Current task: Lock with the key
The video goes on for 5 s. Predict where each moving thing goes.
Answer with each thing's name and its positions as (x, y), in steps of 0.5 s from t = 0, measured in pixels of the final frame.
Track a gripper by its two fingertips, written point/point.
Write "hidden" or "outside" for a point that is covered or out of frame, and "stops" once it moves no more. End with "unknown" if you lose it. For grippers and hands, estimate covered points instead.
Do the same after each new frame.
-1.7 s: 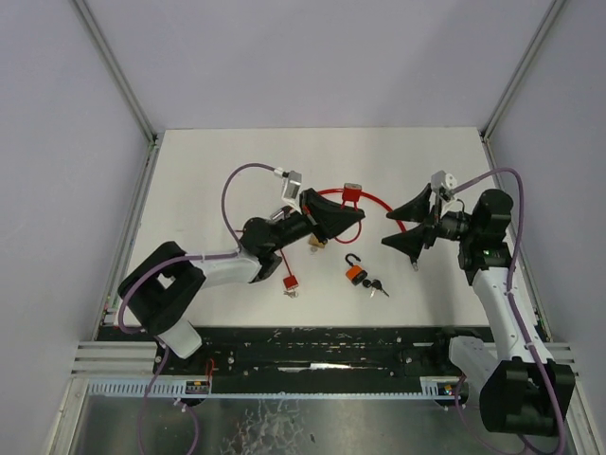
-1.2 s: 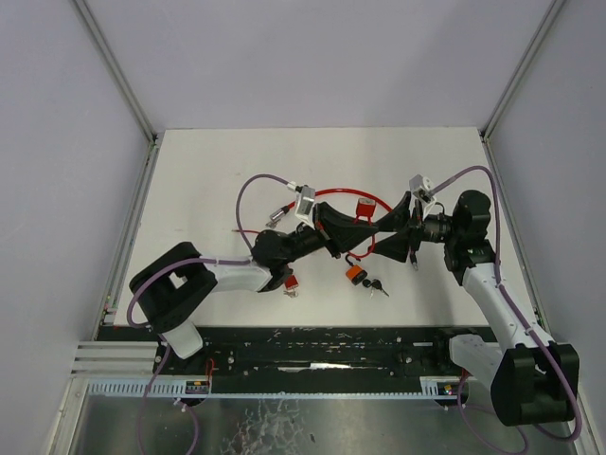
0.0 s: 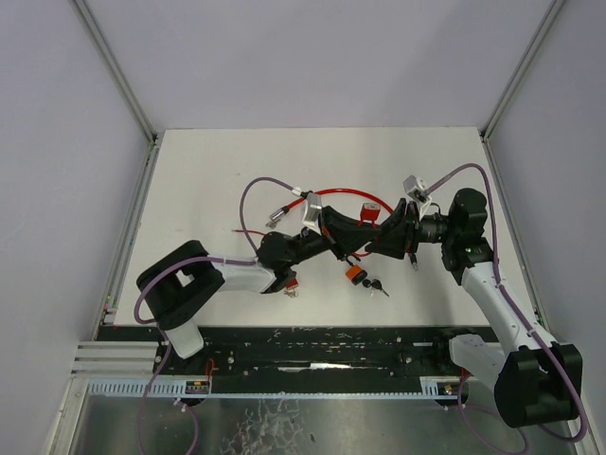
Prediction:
red cable-loop padlock: (365, 227) (366, 227) (366, 227) (369, 224) (396, 202) (410, 207) (424, 213) (432, 219) (428, 223) stops
robot's left gripper: (381, 226)/(381, 228) (381, 226)/(381, 228) (380, 223)/(381, 228) (369, 209)/(377, 228) (340, 199)/(354, 221) (321, 192)/(341, 218) (323, 195)/(342, 221) (324, 197)/(343, 224) (325, 197)/(344, 224) (327, 197)/(345, 224) (335, 192)/(352, 215)
robot's right gripper: (365, 247)/(364, 238) (364, 245)/(363, 242) (363, 245)/(363, 244) (369, 241)/(368, 240) (394, 218)/(394, 218) (425, 211)/(426, 211) (436, 225)/(436, 225) (433, 232)/(434, 233) (432, 231)/(439, 234) (439, 222)/(448, 224) (438, 201)/(449, 198)

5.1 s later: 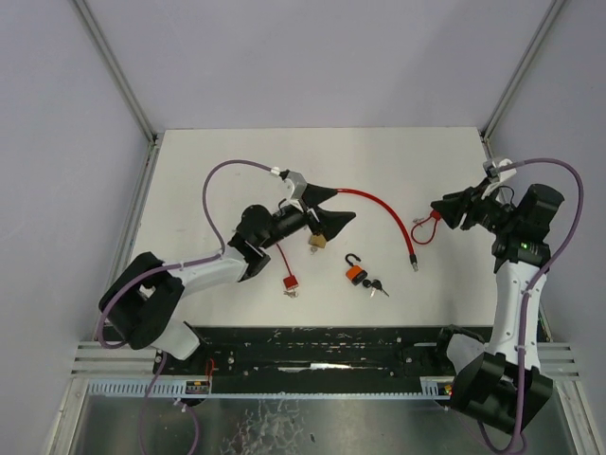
brass padlock with key: (317, 237) (317, 237) (317, 237) (317, 237) (317, 237) (317, 237) (317, 237) hidden hidden (366, 227) (365, 250)
robot's left gripper: (338, 191)/(355, 212) (321, 198)/(342, 208) (302, 217)/(326, 224) (306, 229)/(330, 239) (307, 233)/(327, 241) (310, 234)/(327, 241) (312, 236)/(326, 241) (312, 239)/(325, 245) (335, 236)/(346, 244) (369, 217)/(371, 230) (358, 252)/(357, 264)
robot's right gripper: (433, 202)/(444, 196) (423, 212)/(432, 204) (410, 214)/(419, 205) (411, 218)/(422, 208) (411, 219)/(422, 209) (411, 219)/(422, 210) (411, 219)/(422, 210) (410, 221)/(421, 212) (407, 225)/(418, 214) (398, 243)/(407, 207) (389, 264)/(392, 230)

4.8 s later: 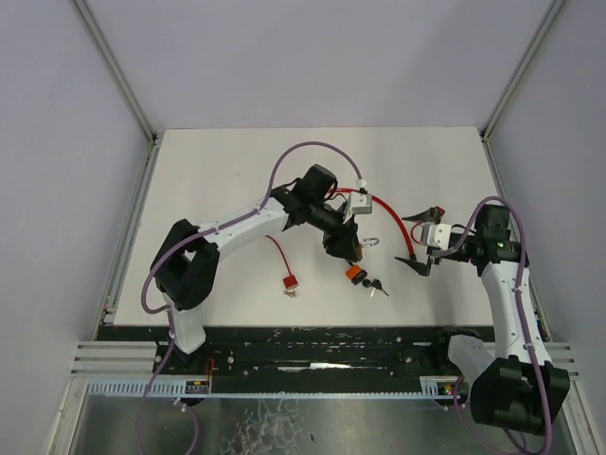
brass padlock with key: (364, 246) (367, 257) (368, 263) (367, 264) (365, 263) (365, 260) (366, 258) (368, 254) stops
robot's left gripper: (359, 246)/(359, 258) (361, 260)/(359, 272) (363, 263)/(360, 275) (363, 265)/(359, 277) (362, 263)/(358, 275) (363, 255)/(359, 267) (356, 247)/(354, 269) (344, 226)/(348, 260) (346, 225)/(349, 262) (366, 236)/(366, 260) (372, 243)/(370, 260)
robot's right gripper: (395, 256)/(401, 220) (382, 266)/(383, 239) (377, 266)/(377, 249) (376, 265)/(375, 255) (375, 261)/(375, 259) (377, 255)/(377, 254) (377, 255)/(377, 254) (380, 250)/(380, 248) stops

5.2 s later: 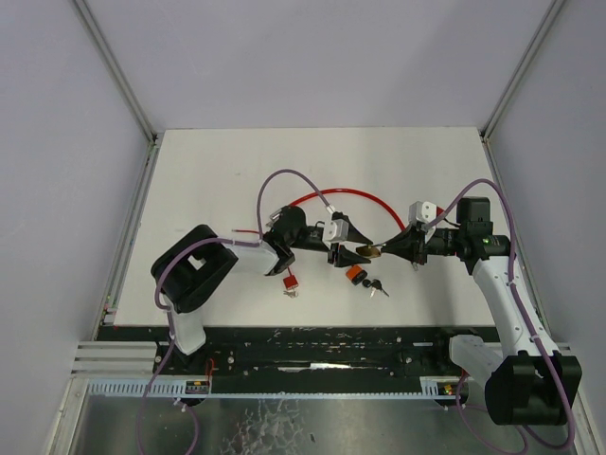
robot's left gripper: (373, 244)/(372, 260) (373, 250)/(373, 256) (366, 252)/(366, 258) (363, 254)/(363, 259) (362, 255)/(362, 261) (363, 255)/(362, 260) (366, 246)/(365, 262) (366, 241)/(364, 255) (369, 249)/(367, 260) (369, 254)/(368, 258) (366, 256)/(365, 260)

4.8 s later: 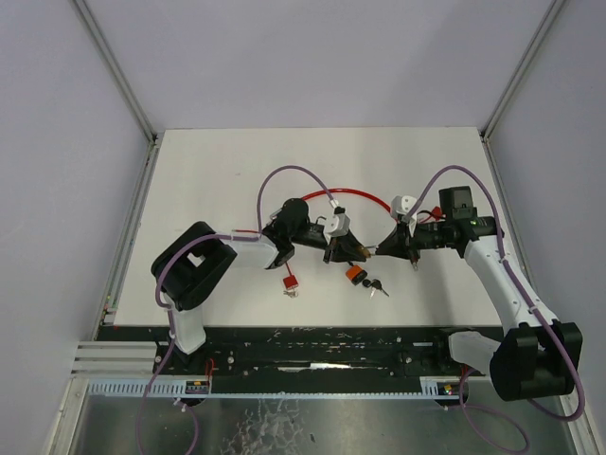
brass padlock with key: (365, 252) (360, 254) (355, 256) (350, 258) (345, 261) (339, 265) (333, 265) (331, 258) (332, 255) (334, 254) (333, 262)
robot's left gripper: (368, 254)/(368, 259) (363, 257)/(362, 261) (360, 258)/(360, 263) (354, 261)/(355, 265) (350, 264)/(351, 268) (344, 270)/(344, 274) (336, 267)/(336, 271) (335, 257)/(336, 261) (337, 254)/(337, 258) (338, 253)/(339, 257) (336, 262)/(336, 266)
robot's right gripper: (376, 250)/(376, 250) (368, 252)/(368, 252) (362, 253)/(362, 253) (355, 255)/(355, 255) (350, 259)/(350, 259) (339, 262)/(339, 262) (328, 260)/(328, 260) (330, 254)/(330, 254) (334, 251)/(334, 251) (340, 251)/(340, 251) (339, 261)/(339, 261)

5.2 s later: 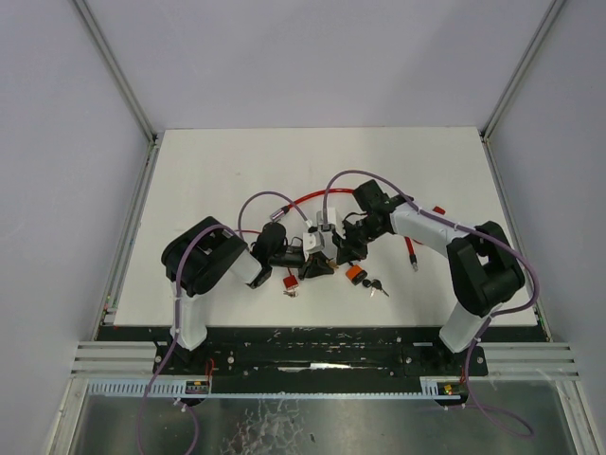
brass padlock with key: (332, 264) (330, 264) (328, 266) (322, 266) (325, 262) (333, 259) (358, 249) (366, 250) (367, 251) (369, 248) (370, 246)
robot's left gripper: (335, 264)/(335, 268) (334, 266)/(334, 270) (331, 267)/(332, 271) (326, 267)/(326, 271) (322, 267)/(322, 271) (333, 221)/(337, 241) (328, 215)/(334, 239) (350, 238)/(351, 255) (356, 241)/(356, 252) (361, 246)/(361, 256) (361, 242)/(361, 258)
robot's right gripper: (338, 264)/(338, 264) (336, 266)/(336, 266) (332, 266)/(332, 266) (325, 266)/(325, 266) (319, 268)/(319, 268) (342, 254)/(342, 254) (371, 243)/(371, 243) (377, 248)/(377, 248) (381, 243)/(381, 243) stops

